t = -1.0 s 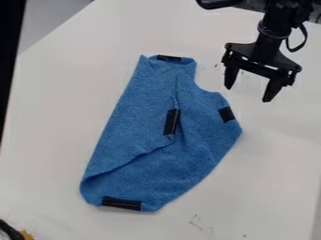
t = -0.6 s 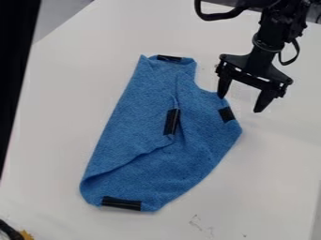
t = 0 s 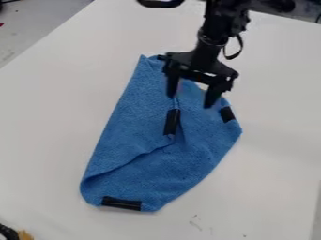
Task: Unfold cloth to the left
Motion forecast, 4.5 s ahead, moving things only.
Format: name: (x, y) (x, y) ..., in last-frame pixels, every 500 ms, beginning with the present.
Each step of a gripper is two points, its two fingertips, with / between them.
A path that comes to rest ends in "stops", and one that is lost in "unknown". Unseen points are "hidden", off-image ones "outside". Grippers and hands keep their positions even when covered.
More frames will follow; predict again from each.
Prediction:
blue cloth with black tape: (159, 136) (159, 136) (159, 136) (157, 136) (155, 134) (153, 132) (152, 130) (138, 127) (118, 125) (117, 126)
black robot gripper: (171, 97)/(207, 108) (148, 116)/(185, 121) (150, 123)/(185, 129) (161, 127)/(178, 130) (146, 120)/(156, 121) (123, 110)/(132, 112) (100, 101)/(108, 102) (62, 94)/(69, 95) (31, 87)/(38, 87) (21, 87)/(49, 89)

